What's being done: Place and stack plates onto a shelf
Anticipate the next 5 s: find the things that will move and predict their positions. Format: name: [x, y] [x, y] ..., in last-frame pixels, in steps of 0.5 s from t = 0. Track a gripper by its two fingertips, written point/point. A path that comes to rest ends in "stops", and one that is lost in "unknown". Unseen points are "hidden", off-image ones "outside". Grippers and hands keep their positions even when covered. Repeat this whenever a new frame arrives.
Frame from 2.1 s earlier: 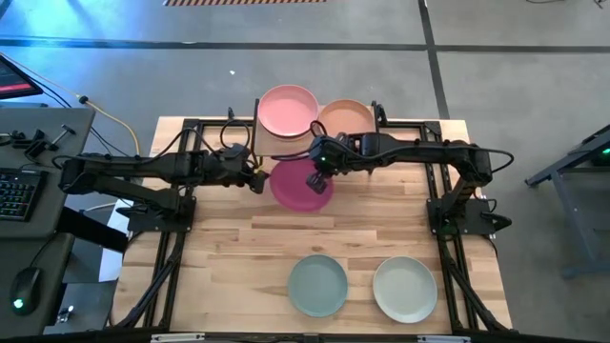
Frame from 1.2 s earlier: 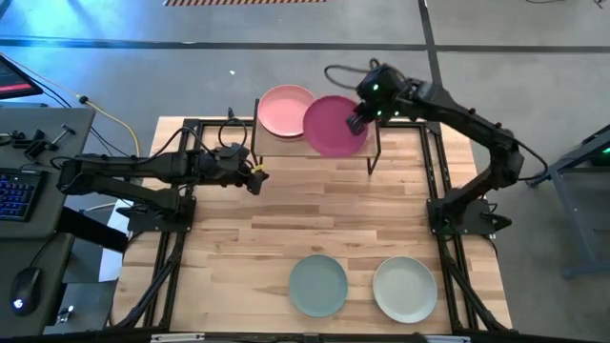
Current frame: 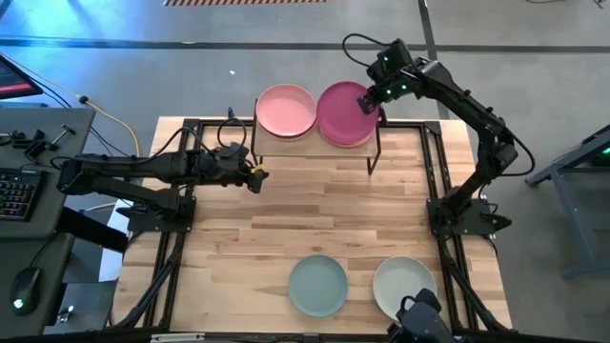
robot's left gripper: [264, 171]/[268, 173] [264, 168]/[267, 169] [263, 166]/[267, 168] [265, 173]/[269, 175] [268, 192]/[270, 195] [282, 221]/[285, 225] [290, 247]/[292, 251] [293, 257]/[295, 261] [297, 264]/[300, 268] [297, 265]/[300, 269] [296, 265]/[296, 266]
robot's right gripper: [365, 98]/[365, 98] [366, 99]/[368, 97] [366, 97]/[370, 94] [378, 114]/[382, 111] [375, 149]/[379, 146] [368, 178]/[372, 174] [366, 188]/[371, 184] stops

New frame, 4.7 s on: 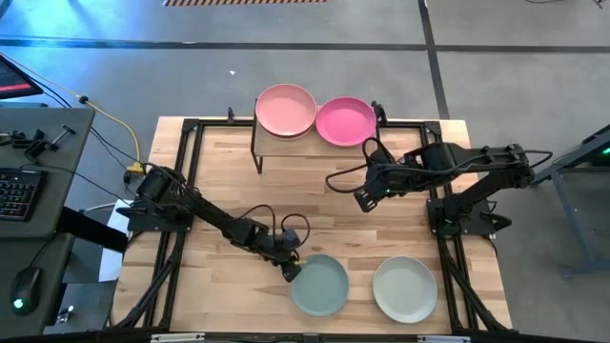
teal plate: [318, 285] [310, 288] [313, 267] [313, 225] [310, 200] [306, 182] [300, 164] [297, 162] [297, 162] [300, 163] [305, 164]
robot's left gripper: [297, 265]/[299, 269] [296, 265]/[296, 265] [300, 248]/[300, 248] [297, 206]/[297, 206] [292, 181]/[292, 181] [285, 151]/[285, 151] [278, 141]/[278, 141] [276, 142]/[276, 142] [276, 142]/[276, 142] [277, 143]/[278, 144] [277, 145]/[281, 149]
robot's right gripper: [364, 189]/[369, 185] [364, 189]/[369, 185] [365, 187]/[369, 183] [357, 170]/[361, 166] [348, 140]/[353, 137] [342, 121]/[346, 118] [333, 139]/[337, 136] [325, 151]/[329, 148] [322, 154]/[325, 151] [325, 151]/[325, 151] [328, 149]/[328, 149]

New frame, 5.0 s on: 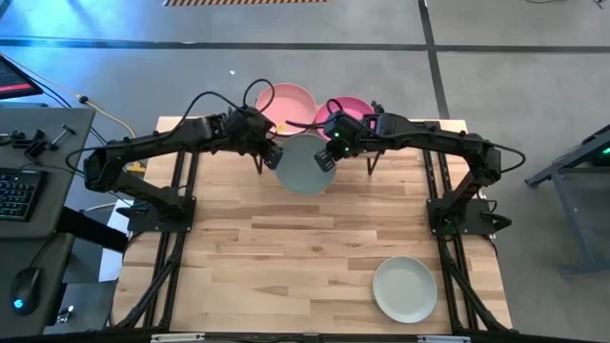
teal plate: [305, 164] [319, 149] [340, 122] [349, 108] [347, 111] [345, 115] stops
robot's left gripper: [277, 145]/[281, 149] [276, 138]/[282, 142] [278, 136]/[284, 141] [276, 131]/[282, 136] [274, 129]/[280, 133] [274, 129]/[280, 133] [274, 129]/[280, 133] [274, 132]/[279, 136] [275, 149]/[280, 154] [277, 168]/[281, 174] [278, 179]/[282, 186]
robot's right gripper: [328, 149]/[328, 149] [339, 139]/[339, 139] [364, 106]/[364, 106] [376, 95]/[376, 95] [369, 100]/[369, 100] [368, 103]/[368, 103] [366, 105]/[370, 103] [379, 116]/[384, 113] [390, 161]/[393, 157] [396, 216]/[400, 212] [400, 249]/[403, 244]

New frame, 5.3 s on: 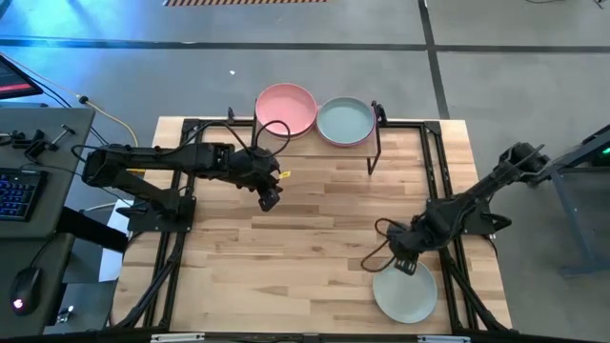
pale grey plate: [405, 290] [405, 290] [397, 288] [388, 287] [377, 273] [361, 244] [353, 195] [352, 137] [353, 103] [349, 104] [347, 111]
robot's left gripper: [278, 182]/[282, 189] [278, 183]/[282, 190] [278, 183]/[282, 190] [278, 183]/[282, 190] [278, 176]/[282, 183] [276, 163]/[280, 169] [277, 147]/[282, 152] [274, 135]/[279, 139] stops
robot's right gripper: [403, 256]/[405, 251] [400, 261]/[402, 255] [399, 263]/[401, 258] [401, 264]/[401, 264] [392, 251]/[392, 251] [385, 229]/[385, 229] [370, 185]/[370, 185] [381, 123]/[381, 123] [380, 96]/[380, 96] [373, 92]/[373, 92] [371, 98]/[371, 98]

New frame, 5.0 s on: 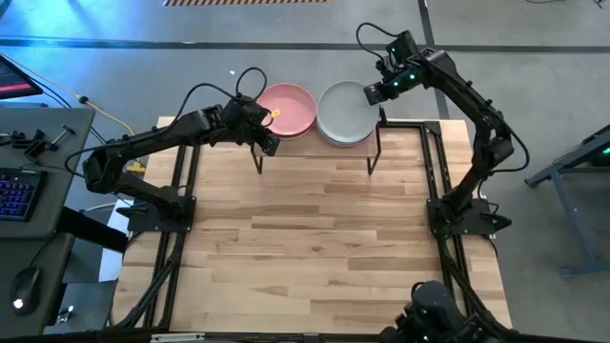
robot's left gripper: [271, 132]/[277, 136] [271, 132]/[277, 136] [270, 129]/[276, 134] [270, 129]/[276, 134] [270, 129]/[276, 134] [270, 129]/[276, 133] [270, 129]/[276, 133] [271, 127]/[277, 131] [276, 129]/[281, 136] [252, 158]/[253, 165] [245, 169]/[246, 176]
robot's right gripper: [371, 98]/[371, 98] [367, 102]/[367, 102] [369, 102]/[369, 102] [369, 102]/[369, 102] [369, 102]/[369, 102] [368, 103]/[373, 100] [370, 103]/[375, 99] [376, 108]/[379, 101] [386, 133]/[389, 126] [390, 154]/[392, 147] [381, 168]/[382, 163]

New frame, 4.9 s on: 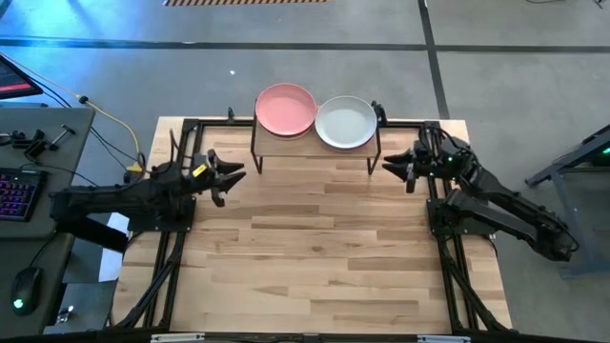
robot's left gripper: [245, 165]/[246, 172] [247, 174]/[248, 181] [246, 174]/[248, 181] [247, 175]/[248, 182] [247, 175]/[248, 182] [244, 176]/[245, 184] [239, 177]/[239, 185] stops
robot's right gripper: [383, 165]/[384, 160] [378, 183]/[379, 178] [377, 185]/[377, 180] [377, 185]/[378, 180] [377, 185]/[378, 180] [377, 197]/[376, 191] [386, 212]/[383, 205] stops

